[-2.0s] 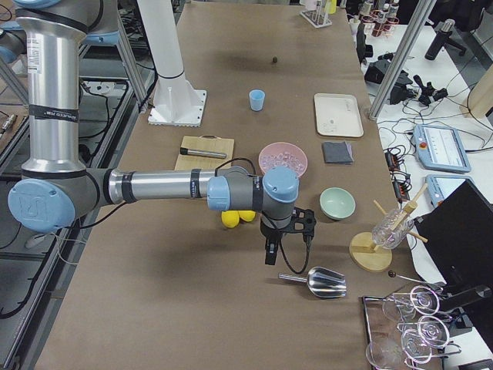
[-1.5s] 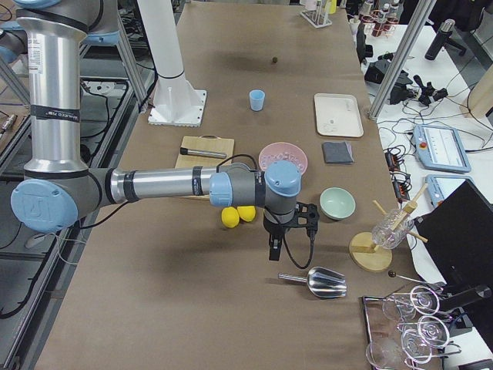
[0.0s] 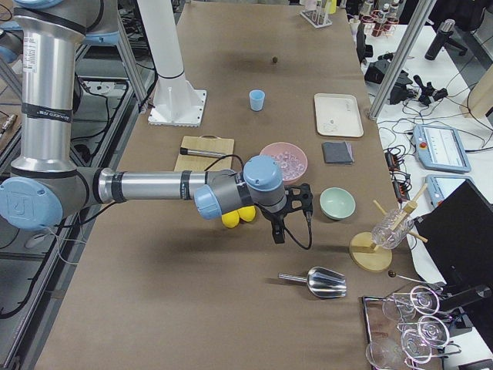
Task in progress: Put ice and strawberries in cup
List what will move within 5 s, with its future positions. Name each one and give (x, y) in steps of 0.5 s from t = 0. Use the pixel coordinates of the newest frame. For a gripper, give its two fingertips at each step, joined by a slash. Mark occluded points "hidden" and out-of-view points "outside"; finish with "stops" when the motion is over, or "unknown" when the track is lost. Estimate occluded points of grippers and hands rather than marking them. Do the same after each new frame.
robot's left gripper: outside/(287, 1) (296, 8)/(290, 13) (296, 10)/(291, 15) stops
robot's right gripper: (279, 212)/(282, 238) (292, 183)/(291, 206) (294, 162)/(291, 181) (285, 155)/(283, 171) (276, 158)/(275, 172) (270, 160)/(271, 171) (268, 164)/(269, 173) (269, 168)/(272, 176) (269, 170)/(273, 178) (270, 173)/(273, 179) (271, 174)/(273, 178)

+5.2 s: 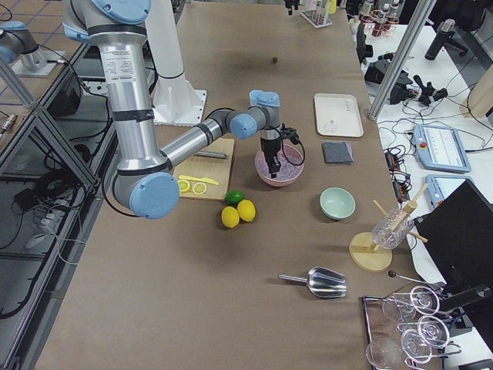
clear ice cube: (274, 176) (278, 169) (281, 147) (276, 121) (270, 99) (264, 94) (260, 91) hidden hidden hidden hidden
robot's right gripper: (272, 174)/(274, 178) (275, 170)/(277, 173) (282, 145)/(283, 149) (283, 113)/(282, 116) (271, 94)/(270, 97) (264, 87)/(262, 90) (260, 89)/(259, 92) (262, 83)/(259, 92) (273, 89)/(269, 101) (285, 107)/(283, 120) (282, 136)/(284, 150)

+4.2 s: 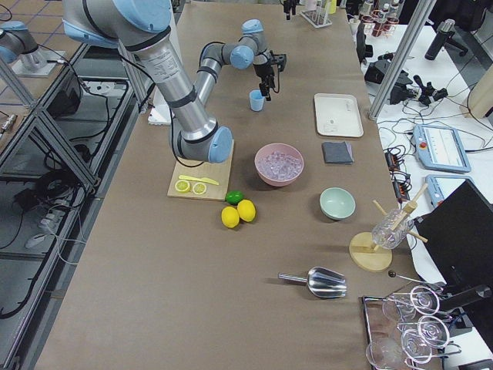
clear ice cube: (268, 171) (268, 171) (268, 171) (268, 171) (268, 171) (268, 171) (268, 171) (268, 171) (268, 171) (268, 171) (269, 154)
robot's right gripper: (279, 94)/(276, 107) (285, 119)/(285, 132) (279, 146)/(282, 160) (274, 157)/(281, 171) (270, 163)/(277, 173) (268, 166)/(272, 172) (266, 165)/(270, 171) (263, 169)/(267, 175) (263, 170)/(267, 176) (263, 171)/(266, 176) (274, 158)/(276, 162)

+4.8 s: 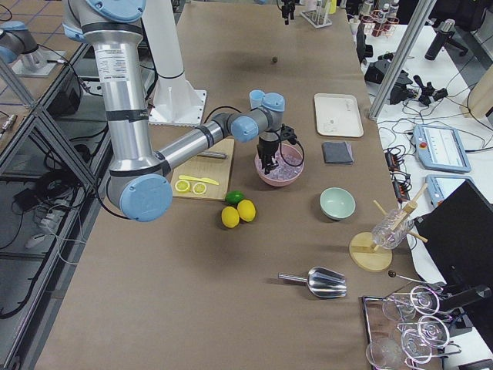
clear ice cube: (268, 171) (271, 137) (272, 106) (262, 98) (252, 91) hidden hidden hidden hidden hidden hidden
robot's right gripper: (266, 169)/(268, 172) (282, 137)/(283, 140) (274, 102)/(273, 105) (256, 86)/(255, 89) (248, 85)/(247, 88) (254, 87)/(252, 90) (257, 89)/(256, 92) (259, 81)/(254, 93) (270, 93)/(266, 105) (278, 120)/(278, 134) (271, 145)/(274, 160)

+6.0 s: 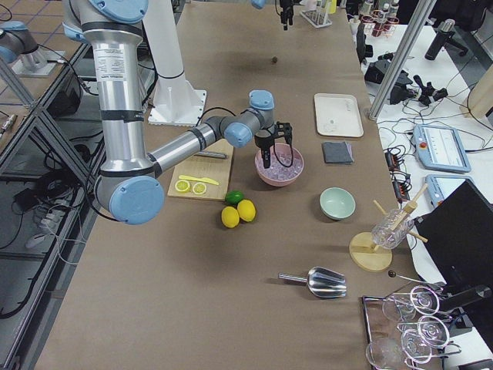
clear ice cube: (261, 164) (261, 164) (261, 164) (262, 162) (263, 154) (265, 145) (265, 132) (261, 109) (257, 88) hidden hidden
robot's right gripper: (266, 158)/(267, 168) (263, 156)/(263, 167) (261, 156)/(261, 165) (259, 158)/(259, 164) (259, 160)/(258, 164) (264, 145)/(263, 149) (270, 111)/(269, 114) (262, 87)/(261, 90) (258, 86)/(257, 88) (255, 87)/(255, 90) (257, 84)/(256, 91)

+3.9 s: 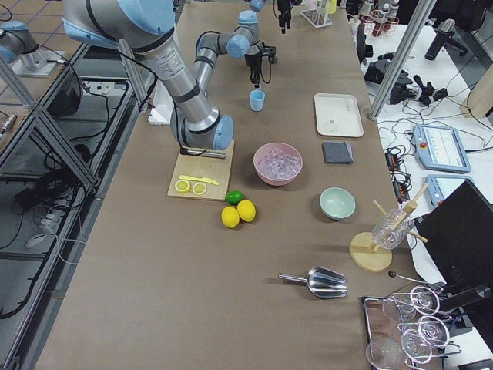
robot's left gripper: (287, 31)/(282, 35) (287, 31)/(282, 35) (287, 31)/(282, 35) (287, 31)/(282, 35) (287, 31)/(284, 35) (282, 44)/(280, 50) (278, 52)/(276, 60) (274, 58)/(272, 65) stops
robot's right gripper: (258, 85)/(257, 88) (256, 87)/(255, 90) (256, 85)/(255, 91) (272, 92)/(270, 104) (290, 123)/(294, 136) (294, 158)/(301, 175) (287, 182)/(295, 202) stops

